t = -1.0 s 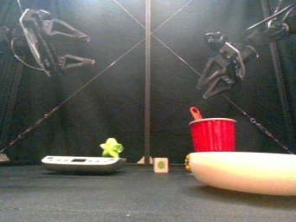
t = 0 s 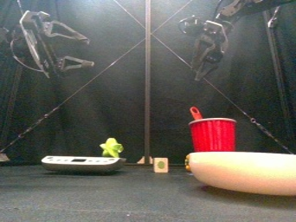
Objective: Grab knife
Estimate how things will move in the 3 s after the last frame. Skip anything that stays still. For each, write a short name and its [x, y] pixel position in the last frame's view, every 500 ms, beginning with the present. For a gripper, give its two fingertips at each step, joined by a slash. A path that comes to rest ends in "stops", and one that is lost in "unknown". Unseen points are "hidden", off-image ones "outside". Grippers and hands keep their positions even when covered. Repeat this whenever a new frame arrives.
red plastic knife: [205, 133] [205, 133] [205, 133] [205, 133] [206, 130] [206, 125] [207, 121]
right gripper: [192, 73]/[197, 80] [186, 98]/[192, 99] [185, 111]/[195, 112] [189, 116]/[199, 118] [193, 115]/[200, 117] [198, 111]/[202, 113] [200, 109]/[204, 111]

